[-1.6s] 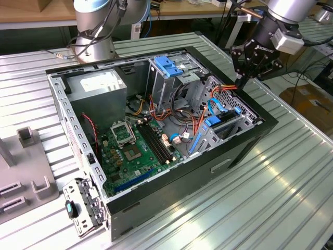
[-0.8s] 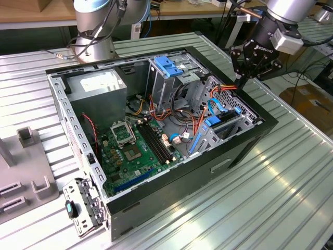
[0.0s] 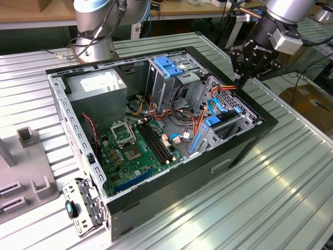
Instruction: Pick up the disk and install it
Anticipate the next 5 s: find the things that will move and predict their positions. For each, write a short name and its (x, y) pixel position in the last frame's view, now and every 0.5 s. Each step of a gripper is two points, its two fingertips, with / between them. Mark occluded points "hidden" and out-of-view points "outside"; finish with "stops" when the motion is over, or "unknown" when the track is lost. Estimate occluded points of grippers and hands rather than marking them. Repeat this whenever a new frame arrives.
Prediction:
black SATA power connector with coloured wires: (237, 88) (237, 89) (236, 89) (236, 90) (235, 90) (234, 90) (233, 92) stops

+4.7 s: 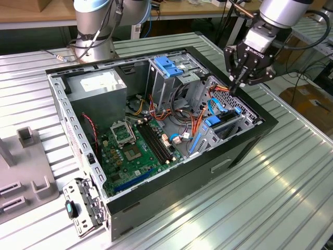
black SATA power connector with coloured wires: (231, 93) (231, 93) (231, 93) (231, 93) (232, 95) (232, 97) (232, 100) (230, 103) stops
gripper: (232, 88)/(234, 89) (232, 88)/(235, 89) (233, 88)/(235, 89) (233, 88)/(235, 89) (234, 90)/(236, 91) (235, 93)/(237, 95) (235, 96)/(237, 97) (233, 98)/(235, 100) stops

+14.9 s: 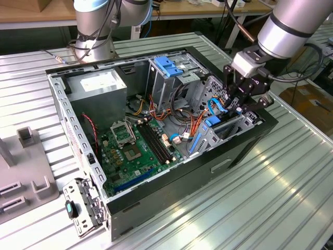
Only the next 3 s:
gripper: (228, 106)/(233, 111) (227, 105)/(234, 112) (228, 104)/(235, 111) (230, 101)/(237, 108) stops

